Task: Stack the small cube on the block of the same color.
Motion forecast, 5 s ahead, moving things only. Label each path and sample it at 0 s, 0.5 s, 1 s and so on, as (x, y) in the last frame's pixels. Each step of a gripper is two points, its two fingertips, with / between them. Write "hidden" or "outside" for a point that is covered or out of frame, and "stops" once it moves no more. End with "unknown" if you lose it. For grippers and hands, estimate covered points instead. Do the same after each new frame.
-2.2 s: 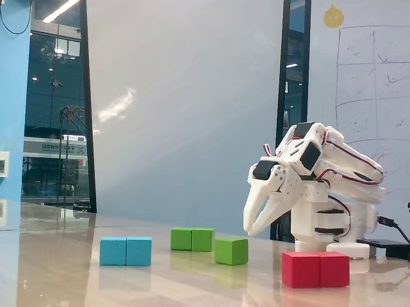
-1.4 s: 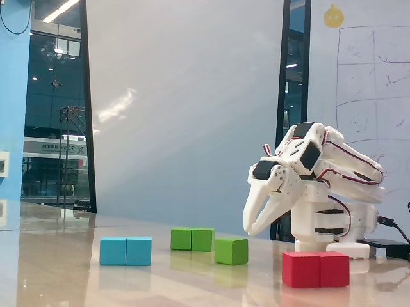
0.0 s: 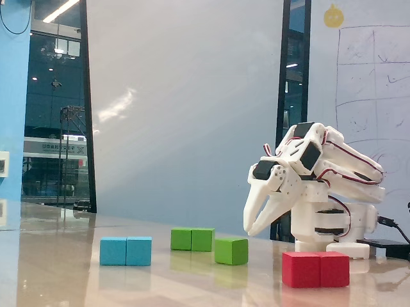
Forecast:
gripper: (250, 234)/(250, 234) (245, 198)/(245, 198) (235, 204)/(235, 204) (252, 214)/(252, 214) (254, 217)/(243, 217) (259, 230)/(231, 237) (255, 245)/(227, 253) (255, 249)/(226, 259) (248, 251)/(218, 260) (244, 255)/(213, 263) (244, 256)/(227, 260)

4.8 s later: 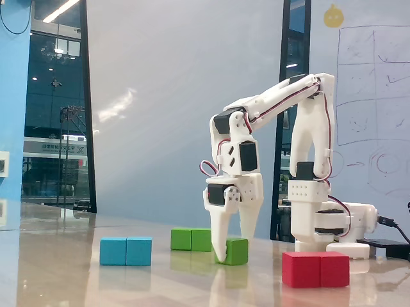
green cube: (231, 251) (232, 251) (196, 214) (178, 196) (178, 202) (183, 212) (186, 218) stops
gripper: (244, 256)/(224, 261) (244, 256)/(227, 260) (202, 223)/(183, 221) (182, 202)/(163, 199) (186, 211)/(168, 209) (193, 224)/(175, 224) (194, 223)/(177, 223) (194, 223)/(177, 223) (194, 223)/(166, 223) (193, 223)/(156, 224) (196, 222)/(155, 223)

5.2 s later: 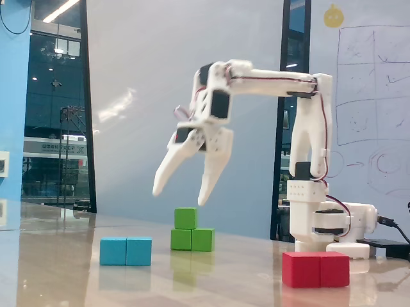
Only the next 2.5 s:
gripper: (198, 205)/(159, 199) (212, 195)/(206, 193) (237, 227)/(237, 227) (239, 231)/(238, 231) (252, 238)/(252, 238) (252, 238)/(251, 238)

